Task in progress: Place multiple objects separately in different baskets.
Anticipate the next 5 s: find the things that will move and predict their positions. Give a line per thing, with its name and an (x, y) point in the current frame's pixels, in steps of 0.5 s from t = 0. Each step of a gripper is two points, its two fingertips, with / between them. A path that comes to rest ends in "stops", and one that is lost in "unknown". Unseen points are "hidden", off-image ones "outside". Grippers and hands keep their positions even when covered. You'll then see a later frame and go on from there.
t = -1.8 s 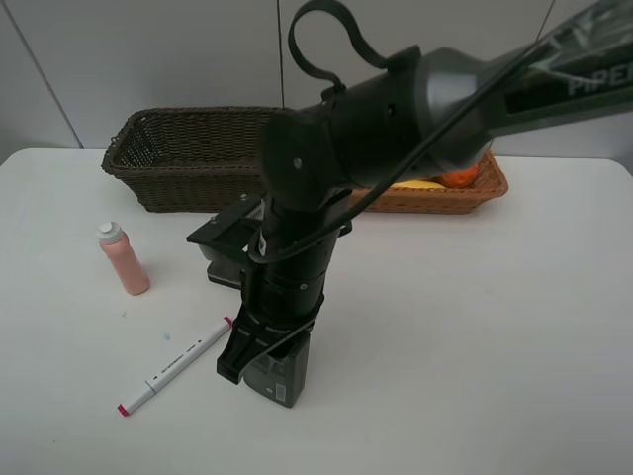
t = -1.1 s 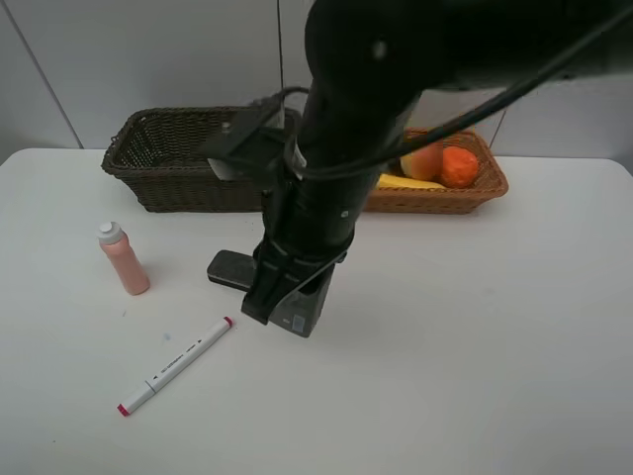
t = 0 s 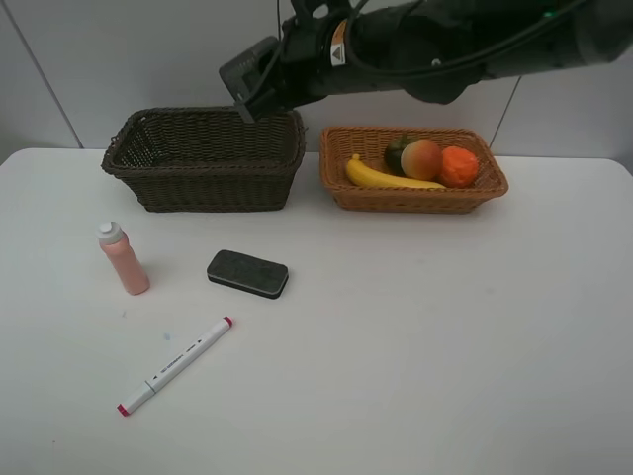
dark green bottle: (257, 69) (253, 109) (256, 121) (259, 133) (262, 145) (260, 150) (258, 155) stops
right gripper: (244, 102)/(247, 59) (240, 134)/(242, 99) (239, 142)/(245, 109) (238, 150)/(247, 119) (237, 158)/(249, 129) (256, 141)/(259, 115) (275, 124)/(269, 101) (284, 195)/(296, 171) (256, 271)/(275, 246) (244, 289)/(264, 260) (238, 296)/(257, 264)

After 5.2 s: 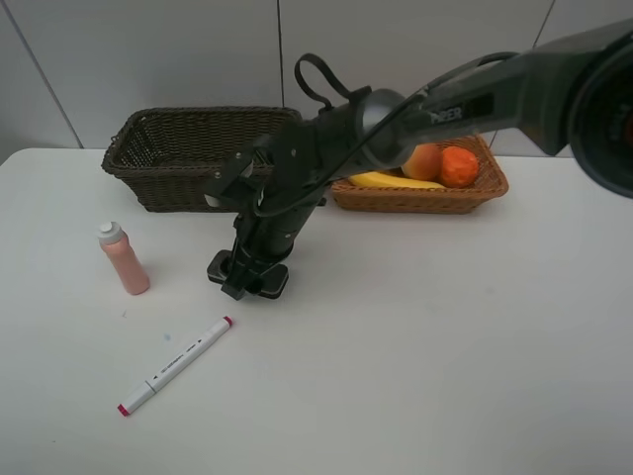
black and blue board eraser: (247, 274) (247, 274) (246, 276) (245, 268) (233, 204) (208, 87) (200, 56) (210, 98) (209, 106) (195, 133) (182, 160)
right gripper: (235, 299)/(255, 265) (235, 303)/(255, 267) (237, 296)/(252, 269) (236, 285)/(250, 259) (223, 222)/(237, 194) (195, 109)/(209, 78) (184, 78)/(198, 47) (197, 121)/(208, 93) (196, 125)/(208, 96) (197, 127)/(202, 98) (198, 129)/(196, 100)

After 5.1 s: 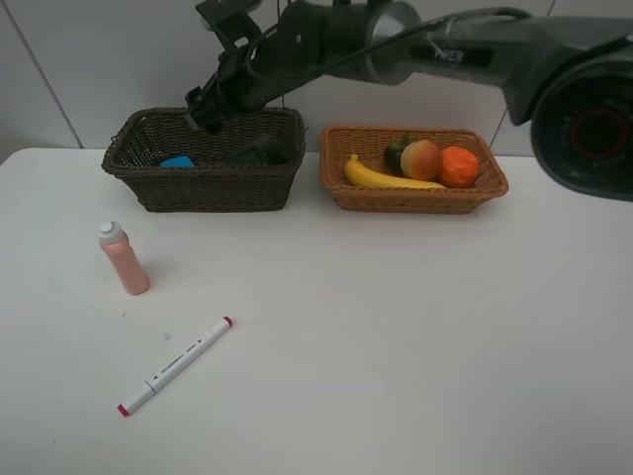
right gripper: (198, 130)/(195, 101) (242, 49)/(236, 25) outside (601, 74)/(586, 40) outside outside outside outside outside outside outside

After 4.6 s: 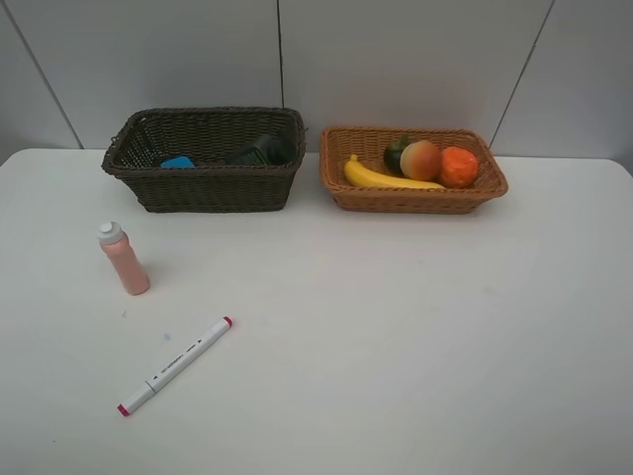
left gripper: outside outside outside (2, 199)/(57, 180) (46, 230)/(113, 211) (79, 255)/(155, 236) (85, 269)/(159, 251) (91, 277)/(163, 258) (103, 275)/(155, 261) (116, 271)/(144, 263) (114, 265)/(143, 256)

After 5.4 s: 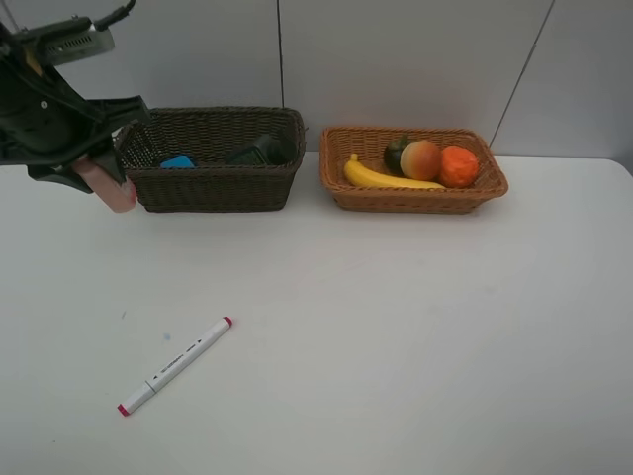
pink bottle with white cap: (96, 174) (132, 129) (164, 99) (185, 120) (205, 141) (222, 158) stops
left gripper: (90, 192)/(123, 182) (124, 141)/(152, 135) (150, 105)/(177, 102) (148, 120)/(184, 116) (146, 135)/(192, 130) (144, 143)/(199, 138) (123, 105)/(192, 109) (116, 127)/(193, 145) (115, 233)/(189, 259) (124, 300)/(188, 331) (145, 321)/(197, 360)

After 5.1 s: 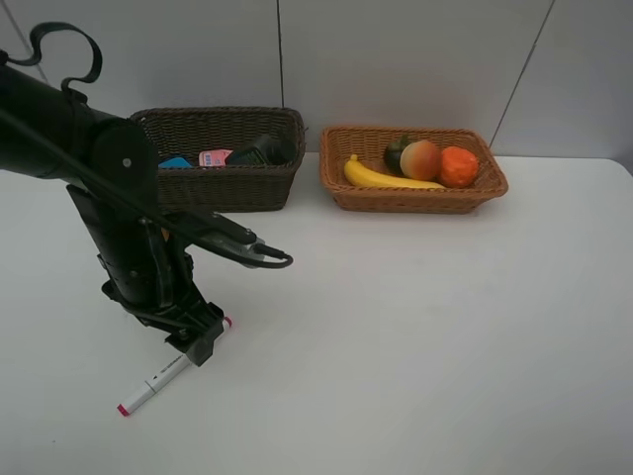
white marker with pink ends: (175, 366) (175, 366) (175, 366) (174, 366) (172, 366) (171, 365) (169, 327) (154, 192) (135, 77) (156, 102) (177, 128)
left gripper: (148, 325)/(199, 365) (153, 334)/(198, 375) (157, 344)/(197, 385) (162, 350)/(193, 383) (167, 354)/(189, 377) (173, 359)/(184, 372) (171, 322)/(181, 333) (154, 186)/(165, 199) (133, 74)/(145, 84) (152, 100)/(164, 107) (171, 126)/(182, 131)

